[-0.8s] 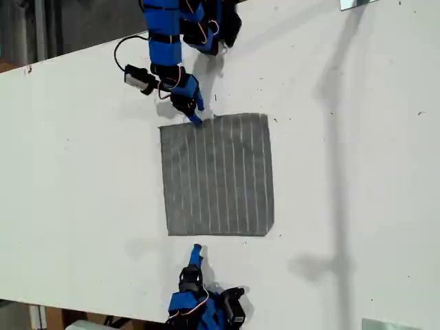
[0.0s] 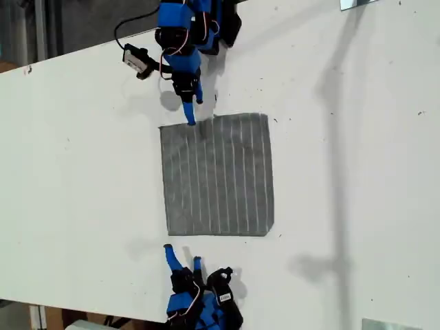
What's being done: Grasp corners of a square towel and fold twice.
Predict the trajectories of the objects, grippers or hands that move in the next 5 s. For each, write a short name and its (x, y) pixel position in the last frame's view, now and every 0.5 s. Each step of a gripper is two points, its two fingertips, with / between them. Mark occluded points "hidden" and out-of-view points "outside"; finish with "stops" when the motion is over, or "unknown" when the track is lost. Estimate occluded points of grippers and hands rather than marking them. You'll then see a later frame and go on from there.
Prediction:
gray striped towel: (217, 176) (217, 176) (217, 176) (217, 175) (217, 174) (218, 173) (218, 173) (219, 172) (222, 172) (218, 174) (201, 177)
robot's left gripper: (196, 257)/(177, 238) (191, 249)/(186, 242) (193, 248)/(188, 239) (194, 247)/(190, 239) (195, 247)/(190, 239) (213, 249)/(210, 240) (250, 229)/(256, 214) (265, 215)/(272, 198) (273, 209)/(274, 208) (263, 219)/(263, 219) (211, 221)/(211, 221)
robot's right gripper: (197, 105)/(204, 87) (203, 115)/(205, 93) (222, 110)/(214, 78) (252, 113)/(242, 83) (251, 116)/(244, 95) (251, 119)/(251, 118) (252, 119)/(251, 119) (253, 120)/(252, 119) (256, 118)/(255, 117) (241, 123)/(241, 122) (186, 136)/(186, 136)

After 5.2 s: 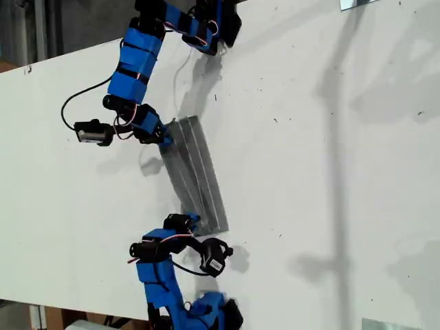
gray striped towel: (195, 176) (185, 179) (190, 177) (192, 177) (192, 178) (192, 176) (188, 143) (186, 141) (185, 156) (185, 166) (188, 167)
robot's left gripper: (196, 220)/(197, 220) (173, 229)/(173, 229) (193, 222)/(193, 221) (204, 222)/(205, 218) (189, 233)/(192, 211) (187, 239)/(190, 217) (195, 251)/(197, 228) (206, 261)/(205, 239) (212, 260)/(209, 244) (214, 263)/(211, 248) (211, 262)/(208, 249)
robot's right gripper: (168, 139)/(168, 138) (163, 143)/(163, 142) (179, 136)/(179, 136) (187, 132)/(184, 121) (182, 125)/(174, 97) (177, 112)/(170, 85) (180, 97)/(180, 96) (173, 95)/(173, 94) (164, 145)/(164, 144) (163, 170)/(162, 158) (165, 153)/(164, 137)

